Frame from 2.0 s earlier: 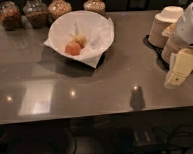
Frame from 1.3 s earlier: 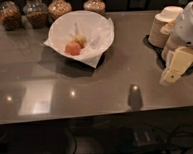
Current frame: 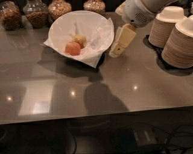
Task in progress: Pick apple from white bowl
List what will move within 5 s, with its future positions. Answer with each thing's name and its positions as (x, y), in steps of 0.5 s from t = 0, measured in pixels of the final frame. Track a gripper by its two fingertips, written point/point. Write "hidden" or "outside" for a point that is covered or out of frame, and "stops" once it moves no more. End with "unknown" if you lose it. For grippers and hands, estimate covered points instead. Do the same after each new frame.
robot gripper: (113, 56)/(116, 13) (99, 47)/(101, 14) (93, 40)/(93, 18) (88, 37)/(88, 22) (84, 40)/(83, 25) (79, 43)/(78, 29) (75, 48)/(74, 34) (74, 53)/(72, 36) (76, 57)/(73, 31) (77, 56)/(74, 28) (76, 50)/(74, 29)

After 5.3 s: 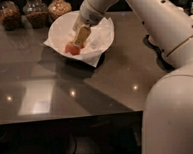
robot gripper: (76, 45)/(74, 30) (76, 48)/(74, 31) (77, 50)/(75, 33) (77, 52)/(74, 35) (76, 54)/(72, 36) (74, 54)/(69, 37) (72, 54)/(65, 39) (70, 54)/(62, 41) (69, 54)/(61, 41) (71, 54)/(63, 39) (73, 54)/(64, 37)

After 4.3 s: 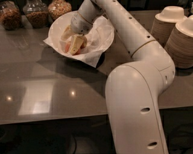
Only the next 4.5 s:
red apple: (73, 49) (73, 49) (73, 49) (73, 49) (73, 49) (73, 49) (73, 48) (72, 47) (74, 42) (75, 38)
robot gripper: (70, 54)/(62, 39) (72, 54)/(63, 38) (74, 54)/(65, 37) (75, 54)/(67, 38) (76, 54)/(68, 39) (76, 54)/(69, 40) (76, 54)/(70, 42) (76, 53)/(68, 40) (77, 48)/(70, 34) (79, 45)/(72, 29)

